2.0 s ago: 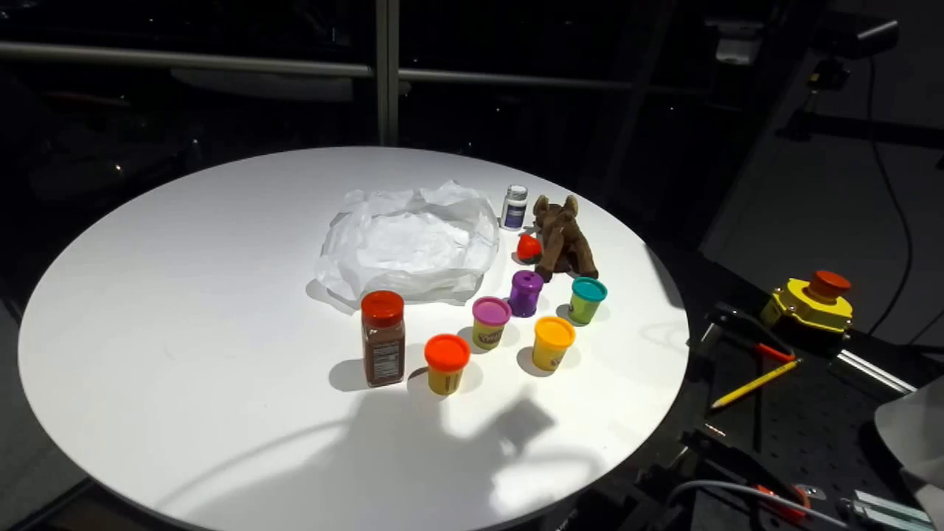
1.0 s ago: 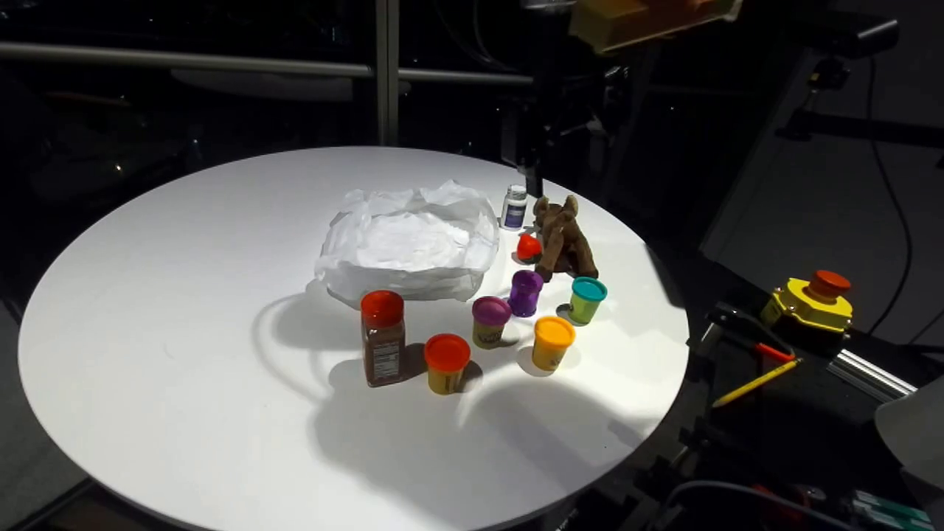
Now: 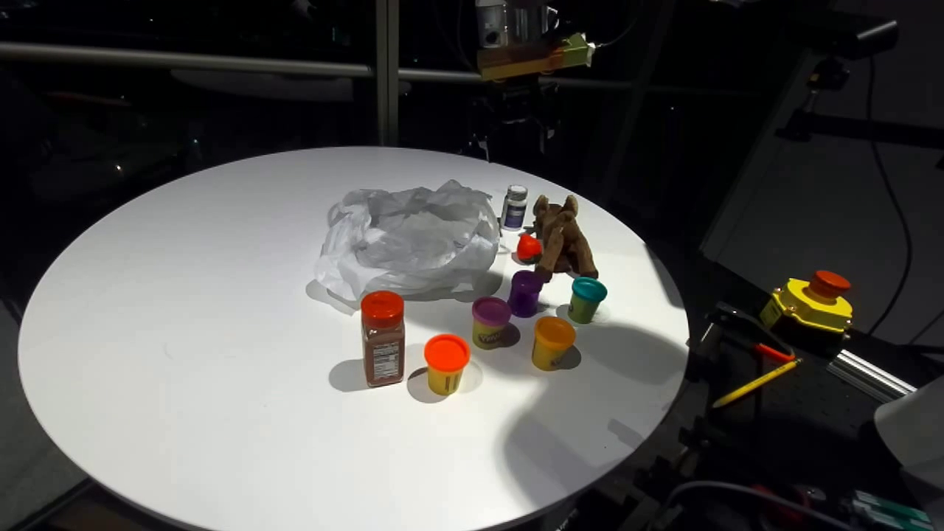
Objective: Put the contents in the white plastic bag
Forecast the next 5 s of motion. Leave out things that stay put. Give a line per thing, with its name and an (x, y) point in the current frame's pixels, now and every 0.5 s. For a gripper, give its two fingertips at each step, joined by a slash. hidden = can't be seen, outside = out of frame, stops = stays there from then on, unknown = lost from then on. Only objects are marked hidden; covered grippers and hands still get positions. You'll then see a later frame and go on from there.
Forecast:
white pill bottle with purple label: (513, 208) (513, 208) (513, 208) (513, 208) (512, 207) (510, 204) (506, 179) (474, 104) (405, 144) (388, 201) (391, 221)
gripper: (543, 151)/(493, 160) (545, 173)/(497, 178) (548, 184)/(502, 185) (533, 193)/(490, 191) (526, 200)/(487, 198) (520, 203)/(499, 201) (518, 185)/(496, 183) (492, 99)/(465, 99) (419, 137)/(387, 137) (400, 202)/(371, 203) (404, 218)/(374, 219)

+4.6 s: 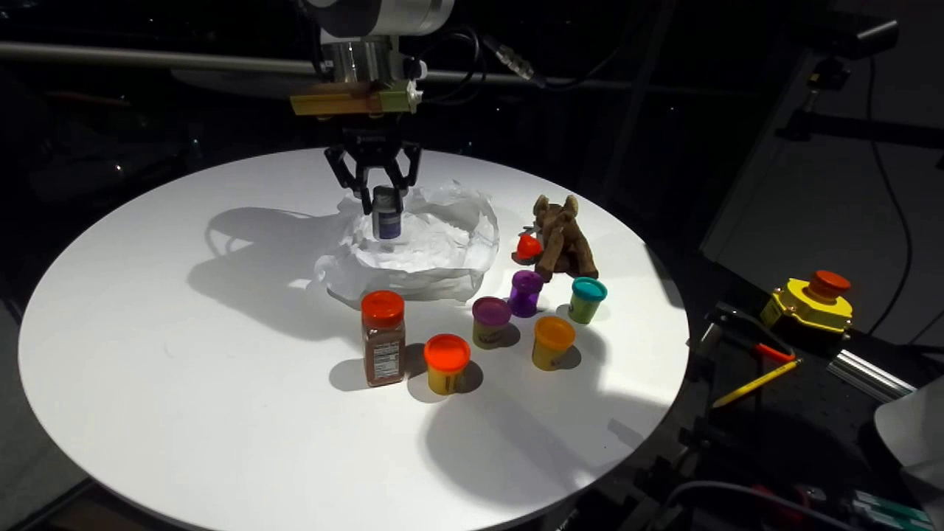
gripper: (401, 210)/(372, 211) (405, 214)/(370, 216) (391, 156)/(333, 158) (356, 115)/(271, 126) (369, 179)/(274, 205) (460, 243)/(383, 283) (474, 285)/(394, 315) (466, 291)/(385, 319) (450, 296)/(369, 324) (450, 297)/(369, 325) (434, 298)/(354, 321)

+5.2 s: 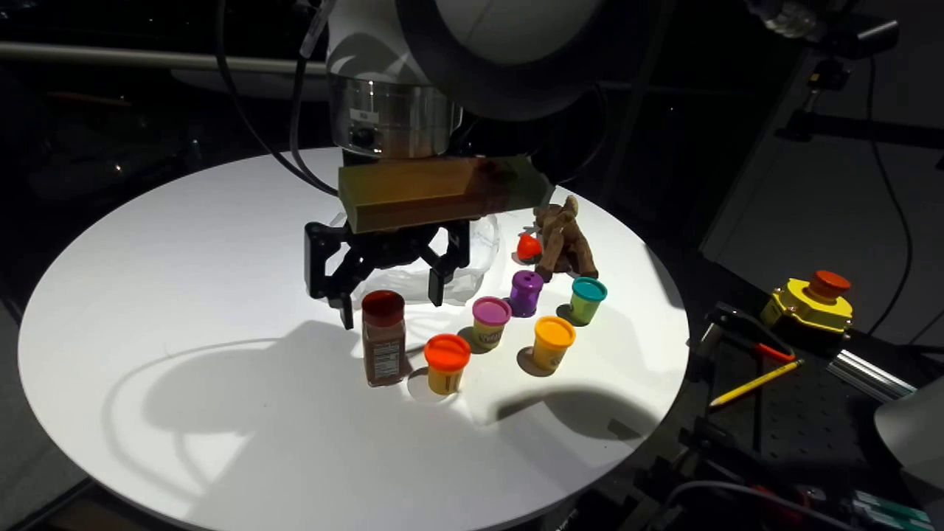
spice jar with red cap: (383, 339) (383, 332) (382, 324) (383, 324) (385, 324) (386, 318) (386, 312) (391, 295) (406, 255) (418, 219) (413, 219)
gripper: (432, 301)/(352, 322) (413, 321)/(372, 333) (392, 300)/(388, 300) (409, 256)/(387, 262) (413, 296)/(356, 329) (404, 304)/(340, 346) (397, 310)/(360, 334) (402, 268)/(368, 282) (424, 188)/(390, 191) (435, 219)/(407, 220) (426, 211)/(400, 209)

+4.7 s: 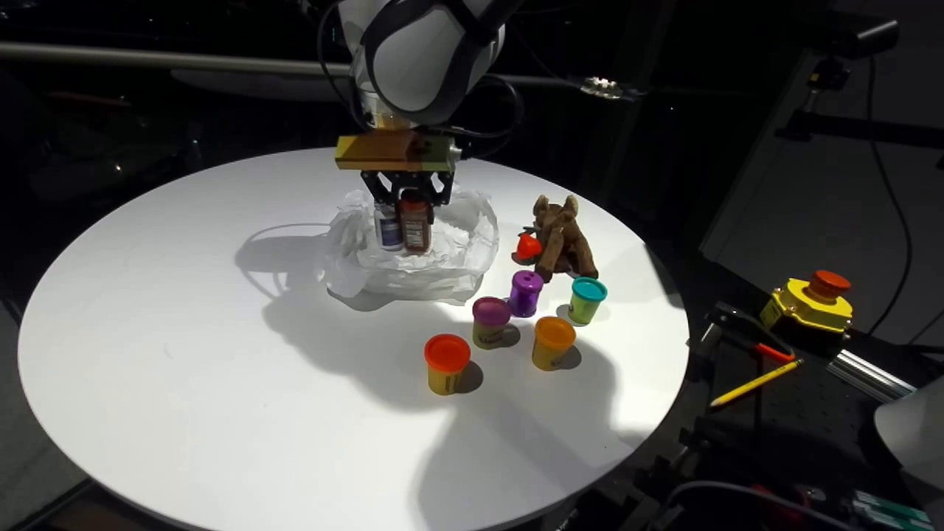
play-doh tub with red lid: (445, 363) (445, 363) (445, 363) (445, 363) (445, 363) (445, 363) (445, 363) (445, 363) (437, 348) (408, 278) (370, 253)
gripper: (431, 220)/(404, 219) (426, 210)/(399, 208) (437, 211)/(389, 205) (424, 204)/(365, 197) (426, 265)/(347, 267) (467, 316)/(392, 327) (486, 348)/(411, 363) (485, 358)/(421, 372) (463, 359)/(423, 367) (432, 281)/(393, 285) (381, 262)/(348, 260)

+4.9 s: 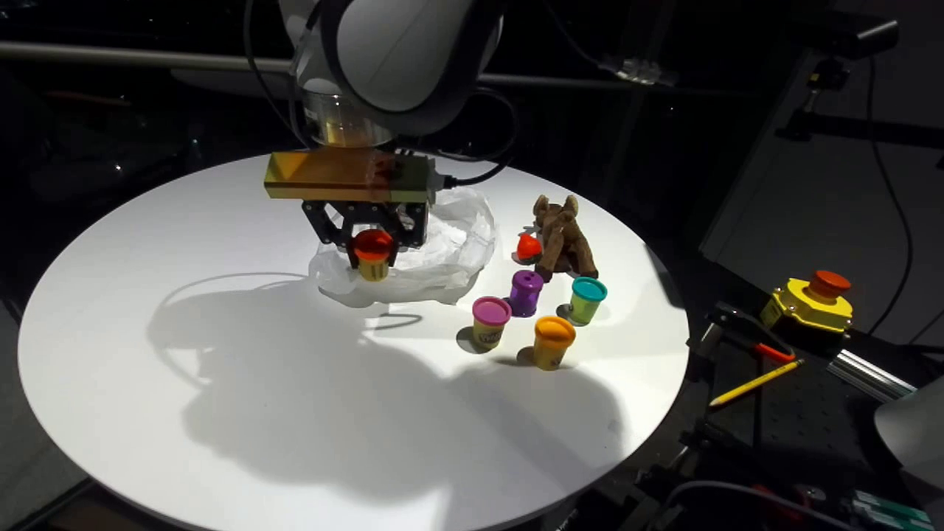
play-doh tub with red lid: (373, 255) (362, 248) (353, 243) (357, 252) stops
play-doh tub with magenta lid: (490, 322) (490, 322) (490, 322) (490, 322) (490, 322) (490, 322) (490, 322) (490, 322) (488, 318) (481, 306) (441, 223)
gripper: (393, 264)/(359, 264) (369, 247)/(339, 243) (372, 254)/(343, 251) (390, 258)/(339, 254) (426, 231)/(358, 231) (472, 247)/(405, 263) (500, 277)/(446, 306) (506, 289)/(458, 325) (510, 313)/(474, 344) (499, 308)/(475, 326) (459, 229)/(427, 240)

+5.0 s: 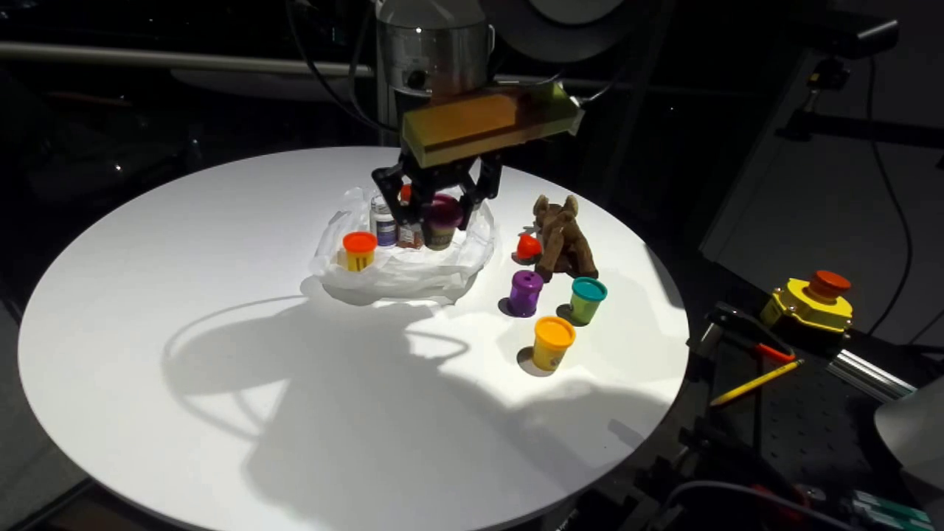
play-doh tub with magenta lid: (441, 223) (412, 234) (405, 240) (399, 246) (394, 252) stops
play-doh tub with orange lid: (552, 342) (552, 342) (552, 342) (552, 342) (552, 342) (552, 342) (552, 342) (552, 342) (552, 342) (550, 327) (505, 288)
gripper: (459, 229)/(427, 240) (429, 242)/(398, 246) (415, 252)/(386, 252) (425, 247)/(374, 244) (466, 232)/(404, 235) (544, 262)/(473, 275) (579, 301)/(513, 320) (587, 334)/(524, 358) (578, 332)/(535, 348) (568, 314)/(536, 326) (528, 263)/(490, 271)

